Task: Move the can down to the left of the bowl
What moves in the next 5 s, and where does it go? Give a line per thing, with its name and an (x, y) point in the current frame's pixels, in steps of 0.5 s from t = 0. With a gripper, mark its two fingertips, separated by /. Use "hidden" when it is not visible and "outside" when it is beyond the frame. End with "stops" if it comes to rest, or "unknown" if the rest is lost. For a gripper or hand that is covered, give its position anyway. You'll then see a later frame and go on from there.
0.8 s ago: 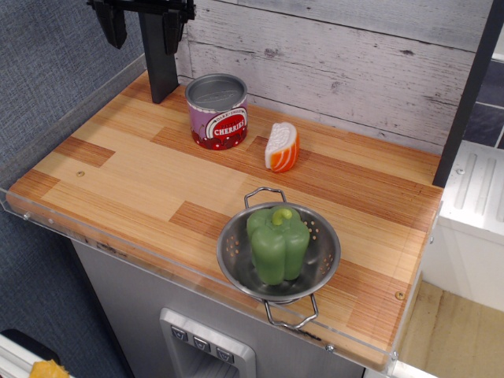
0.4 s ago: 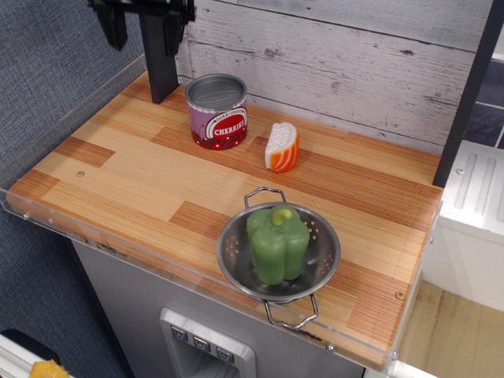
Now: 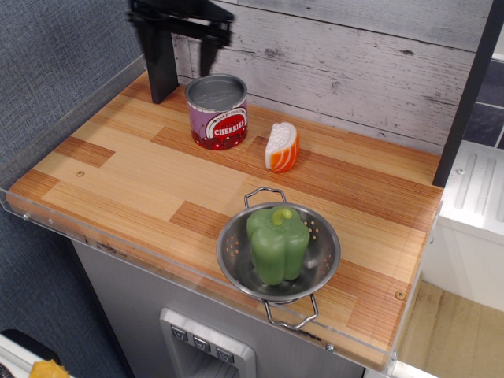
purple cherries can: (217, 112) (217, 112) (217, 112) (216, 112) (215, 113) (215, 114) (201, 128) (185, 147) (166, 167) (147, 184) (131, 195)
black robot gripper: (152, 65)/(205, 76) (181, 64)/(230, 76) (210, 63)/(254, 77) (210, 69)/(252, 84) (210, 75)/(250, 91) (211, 78)/(250, 96) (197, 96)/(237, 116) (179, 112)/(221, 134) (157, 128)/(203, 150) (136, 141)/(184, 164) (117, 146)/(168, 168)

